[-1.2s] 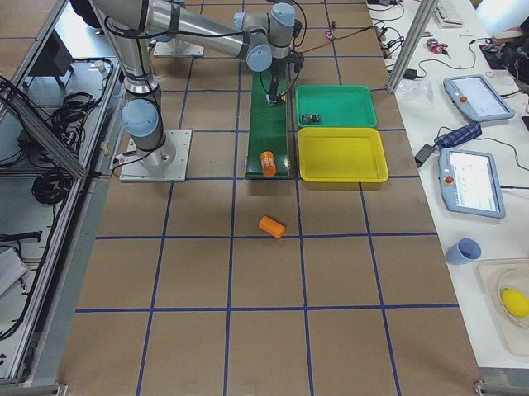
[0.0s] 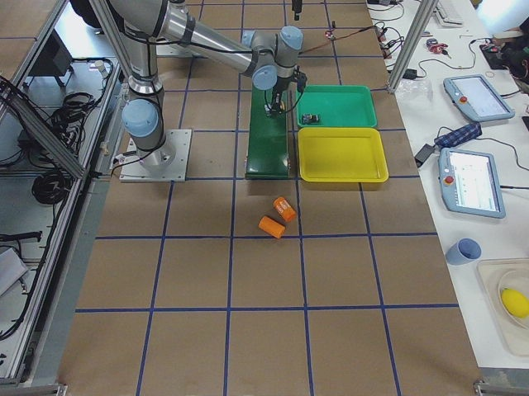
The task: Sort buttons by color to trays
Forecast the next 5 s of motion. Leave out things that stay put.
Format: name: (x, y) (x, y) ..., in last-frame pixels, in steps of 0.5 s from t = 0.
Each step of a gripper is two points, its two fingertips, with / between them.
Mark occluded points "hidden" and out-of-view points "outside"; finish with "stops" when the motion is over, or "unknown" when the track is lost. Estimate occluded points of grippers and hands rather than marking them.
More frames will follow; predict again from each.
yellow push button: (272, 109) (288, 121) (303, 133) (319, 145) (320, 155) stops
green push button: hidden hidden hidden (270, 73) (270, 76) (270, 78) (270, 81) (270, 84) (269, 88) (269, 92) (269, 95)
robot's left gripper: (294, 13)/(296, 21) (291, 12)/(295, 20) (287, 23)/(296, 31) (286, 33)/(295, 40) (288, 33)/(292, 37) (288, 23)/(291, 27) (289, 21)/(291, 25) (278, 44)/(276, 49) (276, 52)/(275, 57) (279, 39)/(278, 50) outside/(293, 0)
robot's right gripper: (273, 107)/(273, 114) (284, 103)/(283, 109) (310, 127)/(309, 134) (320, 145)/(320, 152) (323, 148)/(322, 158) (323, 136)/(322, 153) (300, 101)/(298, 118) (286, 92)/(284, 109) (280, 91)/(279, 109) (282, 88)/(282, 105) (282, 87)/(282, 103)

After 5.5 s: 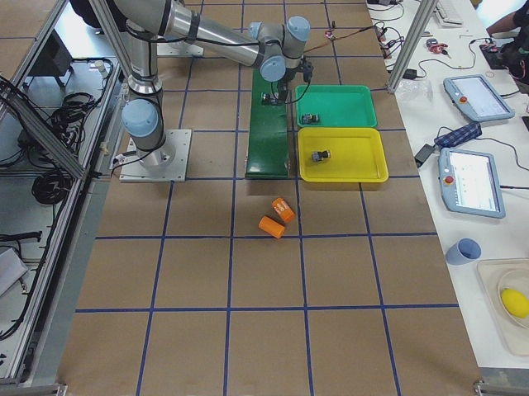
green push button: (269, 99) (273, 98) (276, 98) (292, 96) (318, 95) (319, 100) (321, 105) (322, 109) stops
yellow push button: hidden hidden hidden hidden (270, 75) (270, 78) (270, 81) (269, 84) (269, 88) (269, 91) (269, 94)
robot's right gripper: (279, 90)/(279, 105) (275, 94)/(275, 109) (277, 100)/(277, 107) (300, 89)/(300, 96) (323, 93)/(324, 100) (324, 91)/(325, 103) (317, 78)/(318, 93) (291, 67)/(291, 83) (282, 82)/(282, 97) (279, 81)/(278, 97) (276, 85)/(276, 101)

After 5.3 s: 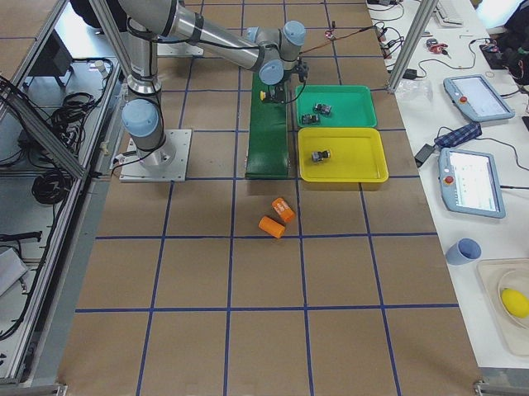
yellow push button: (269, 96) (281, 102) (293, 108) (305, 114) (314, 122) (323, 130) (324, 134) (326, 138) stops
robot's right gripper: (275, 87)/(275, 103) (274, 93)/(274, 102) (286, 98)/(286, 105) (311, 110)/(311, 117) (326, 116)/(327, 123) (329, 118)/(329, 127) (331, 112)/(333, 128) (314, 88)/(316, 105) (276, 59)/(275, 77) (257, 52)/(257, 69) (258, 54)/(257, 70)

